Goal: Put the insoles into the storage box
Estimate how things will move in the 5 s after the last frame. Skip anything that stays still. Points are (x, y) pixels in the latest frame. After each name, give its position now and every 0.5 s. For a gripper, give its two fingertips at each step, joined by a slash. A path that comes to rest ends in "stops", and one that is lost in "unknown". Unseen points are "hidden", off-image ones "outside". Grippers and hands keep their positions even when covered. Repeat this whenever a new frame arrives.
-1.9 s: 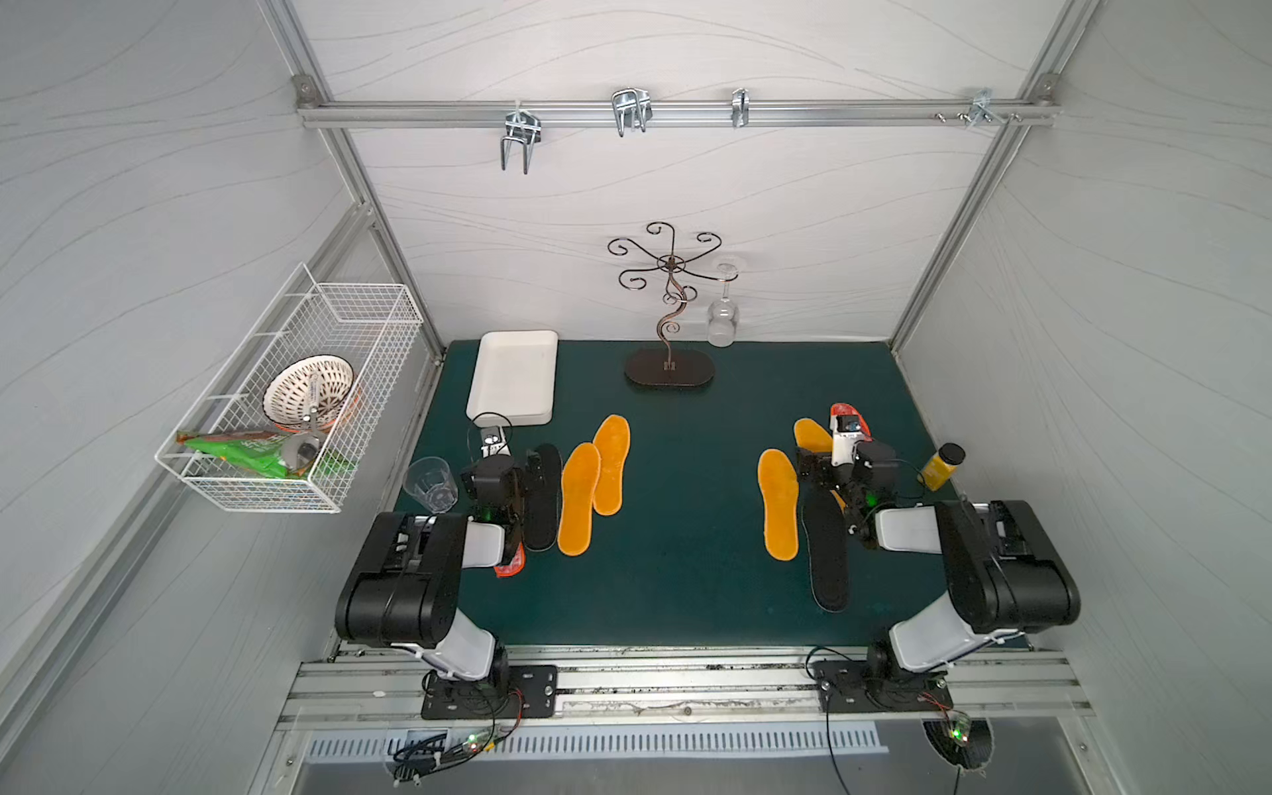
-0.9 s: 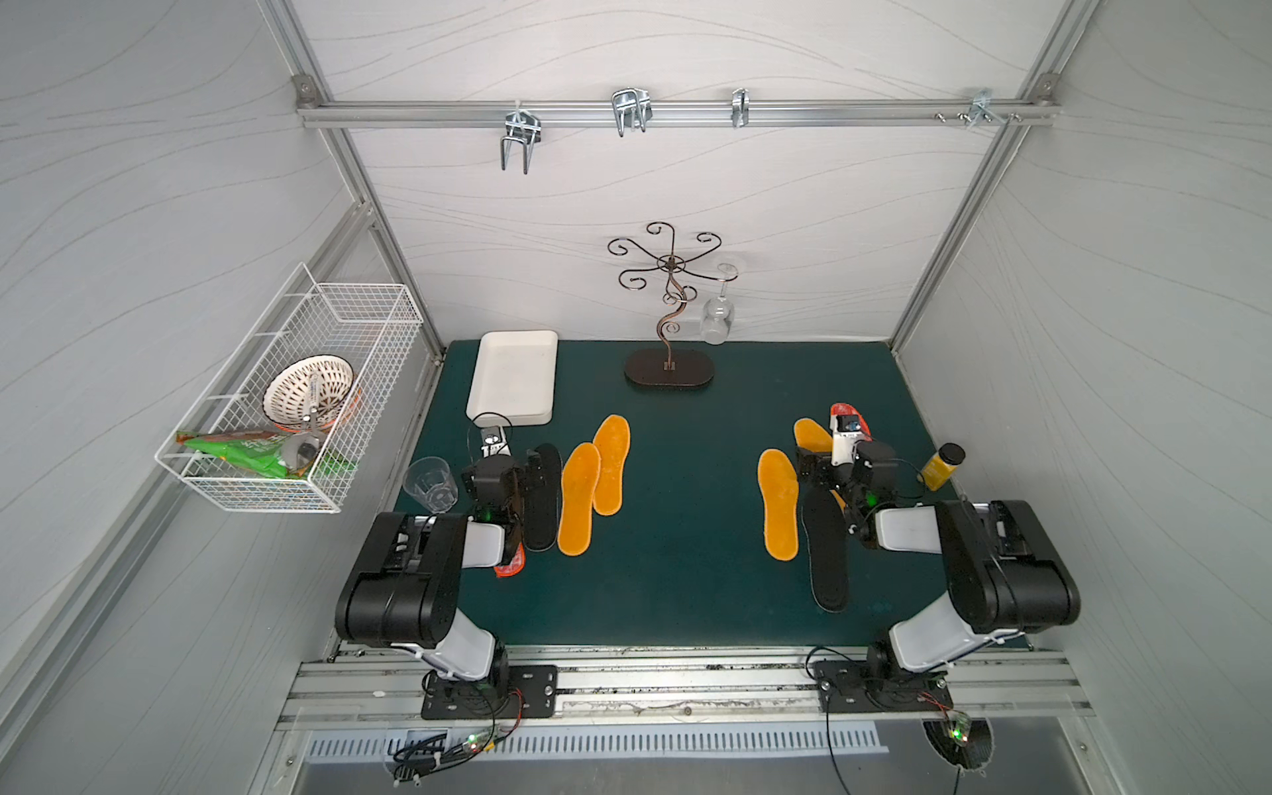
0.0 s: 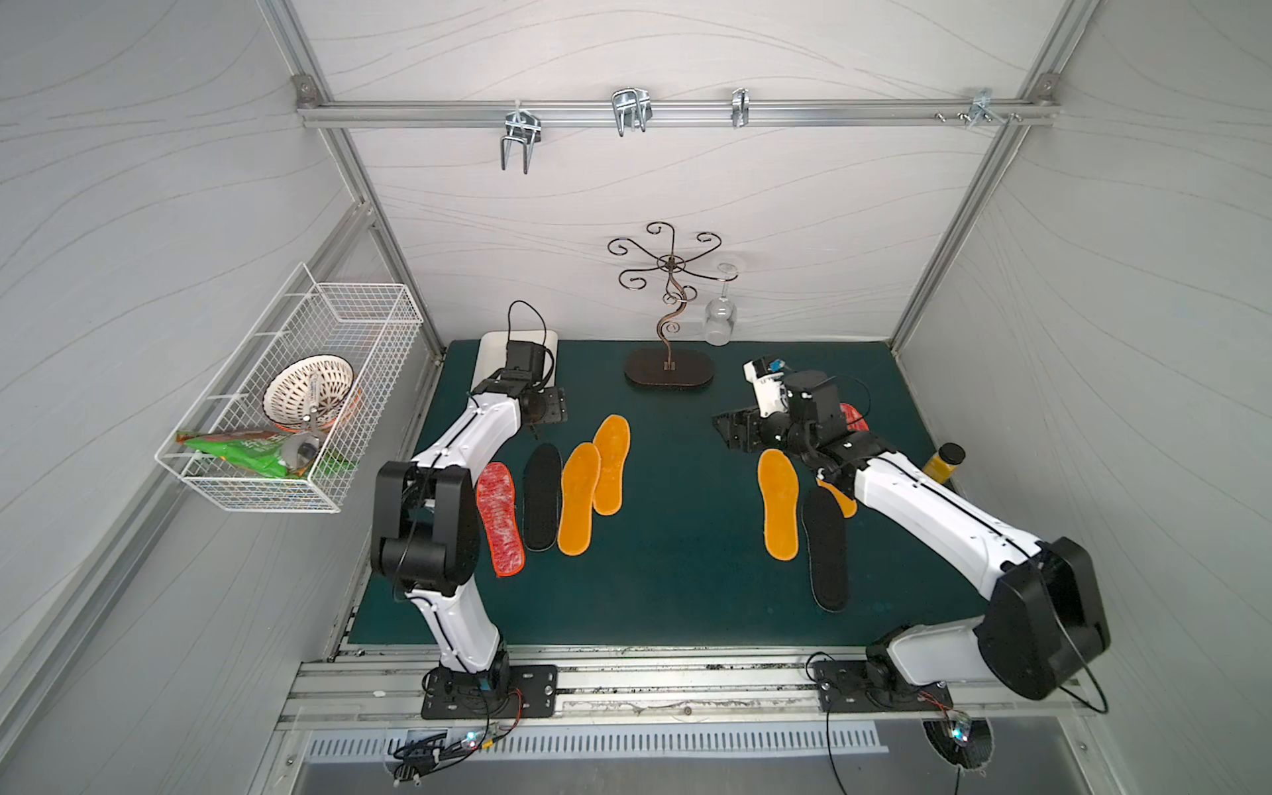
white storage box: (513, 378) (513, 378) (513, 378) (513, 378) (514, 377) (524, 380) (558, 410) (632, 461) (665, 479) (680, 491) (680, 491)
robot's left gripper: (523, 413)/(558, 408) (534, 403)/(561, 401) (546, 397)/(559, 396) (551, 405)/(555, 405) (559, 406)/(559, 406) (562, 414)/(563, 414) (612, 459)/(613, 459) (679, 512)/(680, 512) (714, 524)/(715, 524) (719, 506)/(746, 508) (567, 481)/(611, 469)
robot's right gripper: (711, 421)/(744, 413) (686, 452)/(717, 439) (684, 454)/(715, 441) (685, 454)/(716, 441) (686, 453)/(718, 440) (693, 451)/(726, 438) (719, 450)/(758, 442) (775, 478)/(816, 489) (785, 479)/(824, 494) (786, 478)/(826, 495) (729, 480)/(769, 481)

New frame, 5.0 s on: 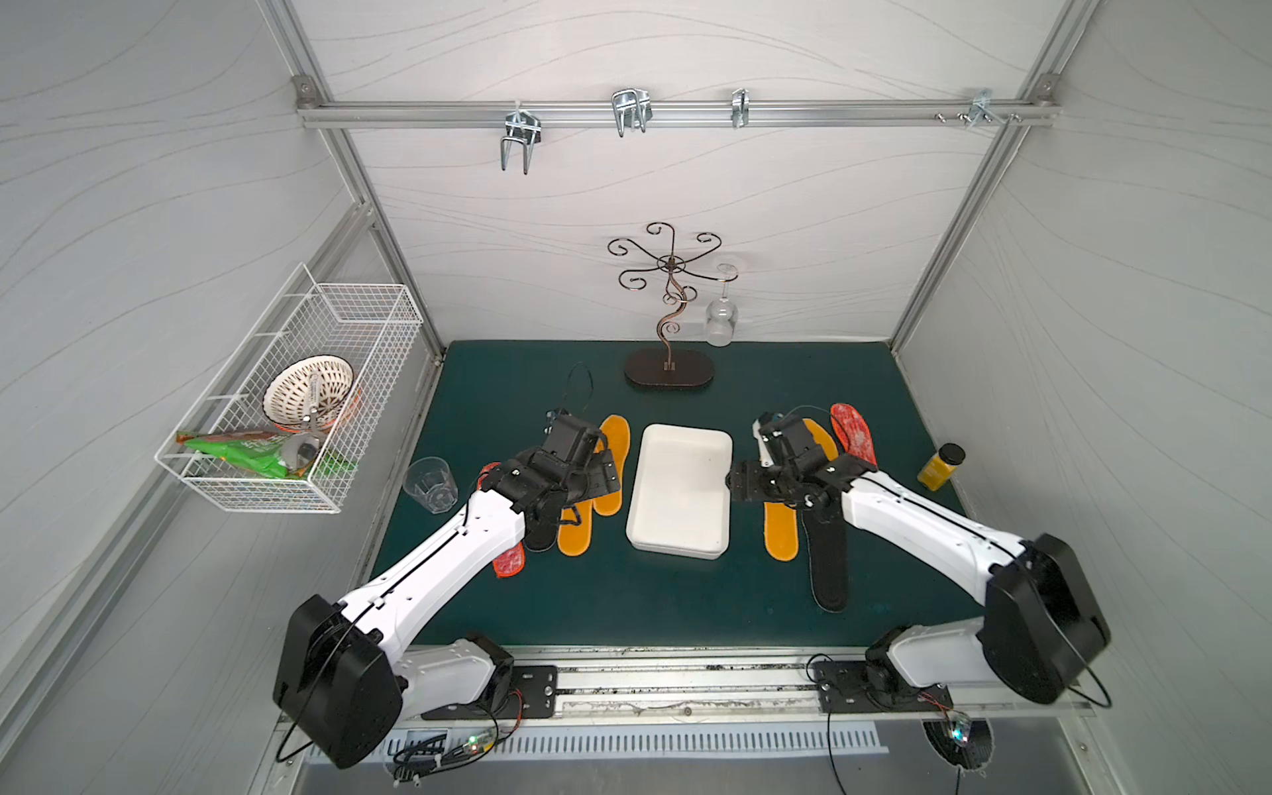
white storage box: (680, 491) (680, 491) (680, 491) (696, 507) stops
robot's left gripper: (567, 481)/(612, 469) (553, 516)/(598, 504) (554, 519)/(599, 507) (551, 527)/(596, 516) (549, 530)/(593, 517) (551, 528)/(593, 516) (570, 486)/(598, 480) (568, 485)/(596, 480) (573, 478)/(598, 476) (588, 459)/(611, 460) (583, 465)/(600, 467)
robot's right gripper: (729, 479)/(769, 481) (714, 489)/(744, 489) (722, 492)/(730, 491) (735, 499)/(738, 499) (743, 504)/(745, 505) (731, 503)/(740, 504) (733, 472)/(765, 472) (733, 495)/(765, 489) (723, 495)/(753, 488) stops

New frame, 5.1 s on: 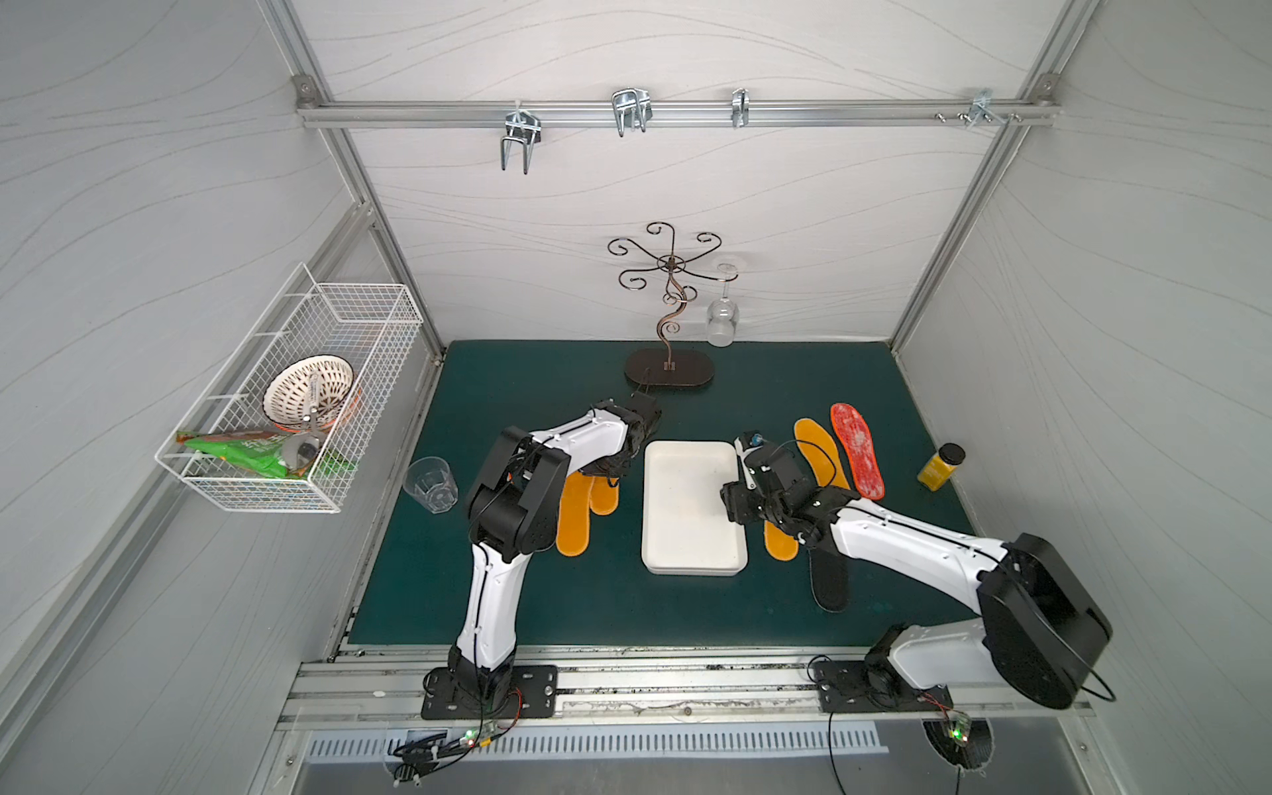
orange insole: (574, 499) (576, 499) (582, 493) (591, 499) (595, 501) (598, 501) (600, 499) (624, 491) (680, 466) (680, 499) (669, 502)
robot's left gripper: (585, 466)/(598, 467) (592, 465)/(592, 465) (585, 446)/(586, 446) (593, 452)/(594, 452) (597, 453)/(598, 453) (598, 453)/(599, 453) (600, 454)/(600, 454) (577, 445)/(615, 439) (536, 486)/(574, 471) (552, 499)/(587, 486) (550, 503)/(587, 489)
robot's right gripper: (722, 494)/(752, 487) (722, 494)/(752, 487) (677, 501)/(699, 494) (624, 512)/(645, 508) (604, 529)/(629, 519) (612, 518)/(635, 509) (610, 522)/(617, 520) (618, 523)/(619, 522) (687, 482)/(688, 482) (687, 518)/(688, 518) (677, 521)/(678, 522)

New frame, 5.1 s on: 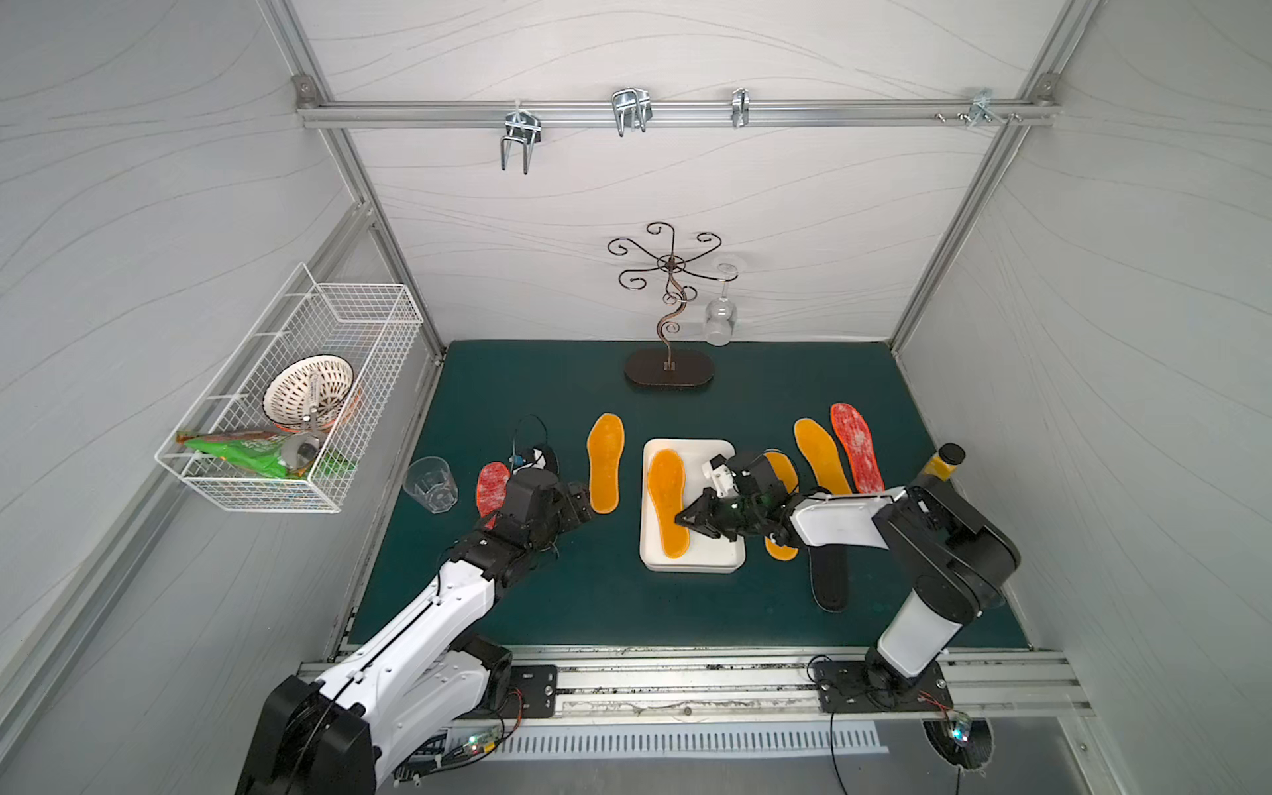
robot's left gripper: (550, 504)/(586, 490) (549, 506)/(586, 492) (548, 507)/(585, 493) (546, 509)/(583, 494) (546, 510)/(584, 495) (546, 510)/(584, 495) (606, 481)/(643, 481) (686, 491)/(718, 498) (694, 491)/(726, 498) (683, 487)/(716, 494) (656, 485)/(689, 488)
robot's right gripper: (676, 521)/(677, 522) (678, 520)/(679, 521) (674, 518)/(676, 520) (659, 512)/(670, 521) (649, 509)/(669, 518) (644, 511)/(681, 517) (751, 448)/(778, 458) (786, 477)/(809, 488) (779, 482)/(800, 493) (778, 478)/(787, 483) (781, 480)/(783, 480)

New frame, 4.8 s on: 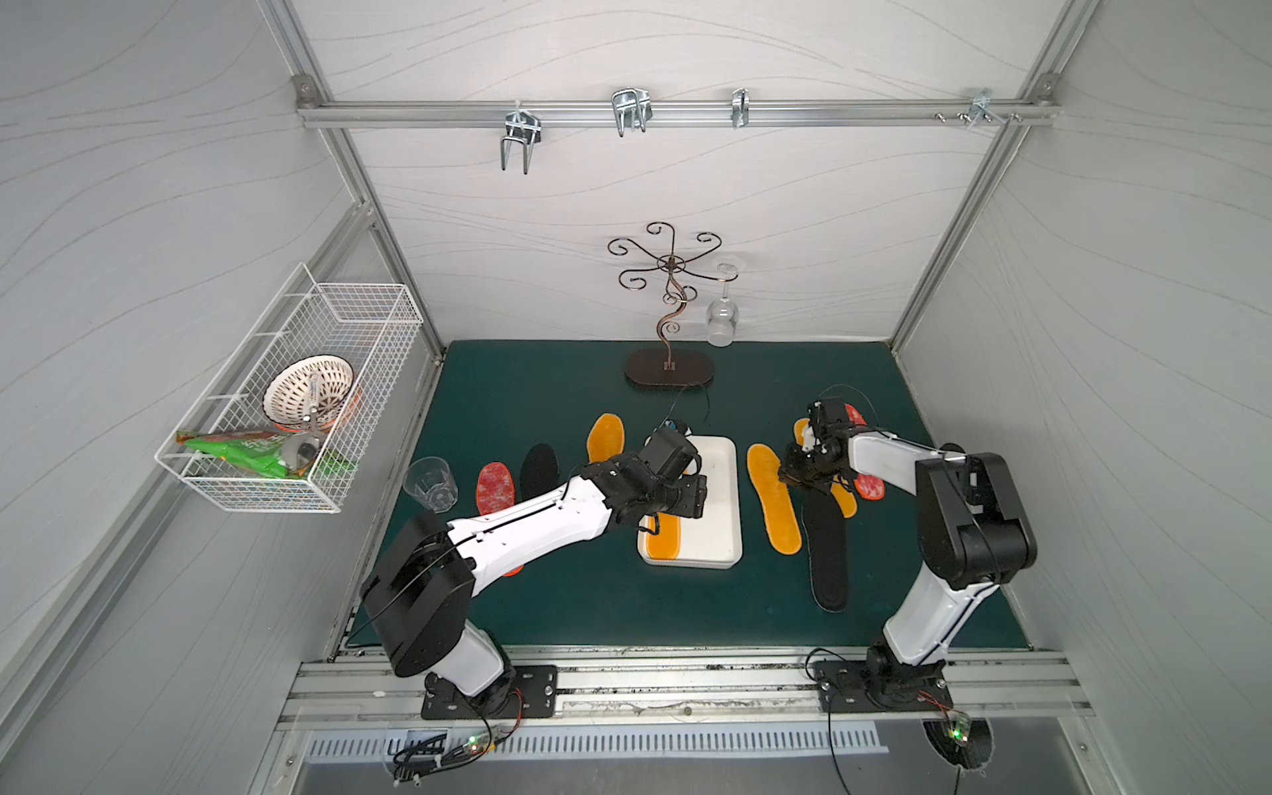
orange insole: (773, 497) (757, 495) (741, 492) (719, 495) (707, 499) (713, 495) (721, 493) (722, 502) stops
robot's left gripper: (670, 485)/(704, 491) (653, 478)/(686, 480) (607, 471)/(636, 466) (579, 501)/(608, 493) (576, 500)/(605, 491) stops
robot's right gripper: (781, 479)/(782, 479) (782, 473)/(783, 473) (780, 462)/(781, 463) (721, 478)/(722, 479) (721, 478)/(722, 479) (725, 476)/(727, 477) (732, 470)/(734, 471) (731, 483)/(732, 484) (735, 482)/(737, 483) (726, 476)/(739, 484) (732, 450)/(749, 454)

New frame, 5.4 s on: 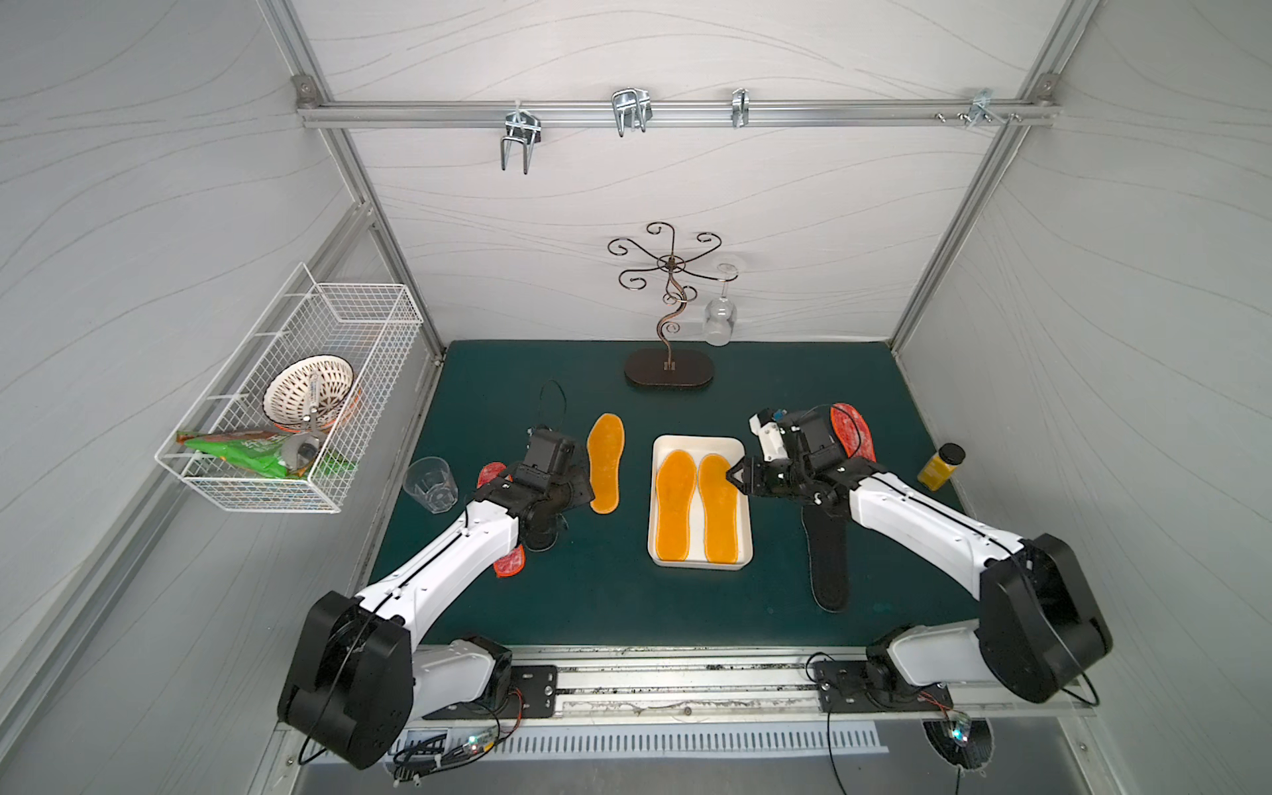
robot's left gripper: (561, 490)/(586, 480) (517, 497)/(541, 479) (516, 501)/(534, 484) (523, 502)/(540, 486) (543, 499)/(556, 486) (534, 498)/(548, 482) (540, 500)/(551, 487) (540, 501)/(551, 487) (541, 504)/(550, 492) (543, 501)/(550, 491) (542, 501)/(542, 500)
robot's right gripper: (726, 476)/(741, 477) (702, 485)/(716, 481) (684, 499)/(697, 492) (657, 534)/(667, 516) (657, 534)/(667, 515) (649, 548)/(660, 520) stops

